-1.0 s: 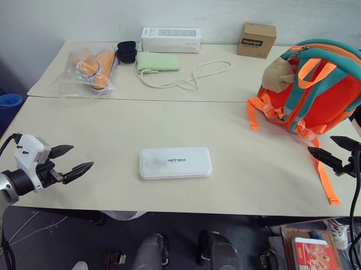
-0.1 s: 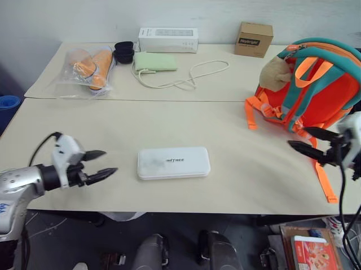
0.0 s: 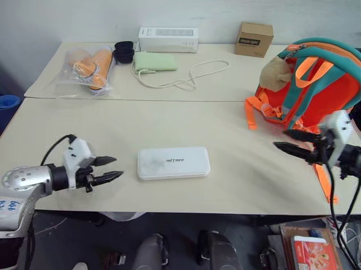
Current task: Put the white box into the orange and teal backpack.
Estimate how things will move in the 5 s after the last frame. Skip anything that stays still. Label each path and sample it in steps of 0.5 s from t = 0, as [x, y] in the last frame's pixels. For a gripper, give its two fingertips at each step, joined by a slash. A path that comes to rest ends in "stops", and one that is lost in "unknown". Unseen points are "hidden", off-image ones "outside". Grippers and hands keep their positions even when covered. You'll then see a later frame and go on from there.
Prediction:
white flat Unitree box: [174, 163] [180, 163] [187, 162] [188, 162] [188, 162] [190, 160] [188, 159] [183, 125] [173, 94] [163, 87] [152, 81]
orange and teal backpack: [314, 88] [314, 88] [314, 88] [314, 88] [314, 88] [314, 88] [314, 88] [314, 88] [310, 85] [308, 82] [292, 90]
beige plush zipper charm: [278, 75] [278, 75] [278, 75] [278, 75] [278, 75] [278, 75] [278, 75] [278, 75] [272, 72] [264, 67] [242, 89]
left gripper: [117, 159]/[124, 172] [134, 159]/[138, 166] [150, 160]/[151, 162] [146, 162]/[147, 162] [157, 161]/[160, 157] [180, 161]/[184, 155] [177, 162]/[179, 158] [167, 134]/[169, 129] [158, 109]/[160, 101] [151, 101]/[152, 94] [142, 94]/[143, 88]
right gripper: [283, 132]/[273, 143] [249, 147]/[244, 153] [223, 163]/[222, 164] [225, 163]/[224, 165] [225, 163]/[225, 165] [225, 161]/[225, 163] [224, 163]/[223, 164] [280, 134]/[269, 144] [309, 96]/[289, 99] [279, 87]/[263, 90] [260, 105]/[248, 110]

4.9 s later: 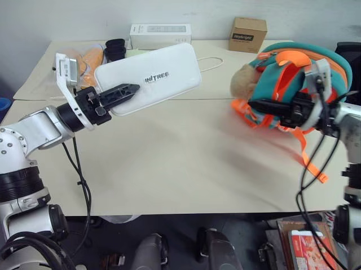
white flat Unitree box: [148, 79] [166, 89] [175, 90] [191, 100] [197, 96] hidden hidden hidden hidden hidden hidden
orange and teal backpack: [297, 85] [274, 111] [265, 123] [270, 126] [270, 128] [270, 127] [270, 126] [268, 124] [267, 122] [268, 123] [257, 119]
beige plush zipper charm: [245, 82] [230, 117] [225, 134] [230, 137] [226, 135] [218, 133] [210, 132] [215, 128] [221, 125] [221, 128] [182, 120]
left gripper: [139, 93]/[140, 86] [152, 98]/[154, 98] [158, 94]/[158, 100] [175, 101]/[174, 109] [182, 96]/[181, 105] [204, 98]/[203, 109] [231, 104]/[229, 116] [199, 110]/[197, 136] [218, 106]/[225, 135] [216, 114]/[222, 130] [174, 107]/[179, 119]
right gripper: [260, 99]/[248, 103] [262, 128]/[252, 137] [261, 143]/[251, 154] [256, 145]/[247, 156] [256, 153]/[247, 164] [253, 153]/[244, 164] [249, 152]/[240, 161] [247, 146]/[238, 155] [247, 142]/[238, 151] [246, 141]/[237, 150] [254, 139]/[246, 146]

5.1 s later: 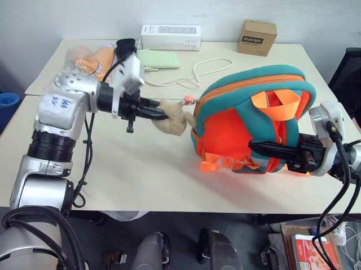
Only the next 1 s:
beige plush zipper charm: [172, 118] [183, 155] [182, 152]
left gripper: [164, 105]/[169, 117] [178, 145]/[181, 155] [141, 130]/[146, 152]
right gripper: [256, 138]/[248, 145] [258, 135]/[250, 140] [307, 136]/[302, 154]

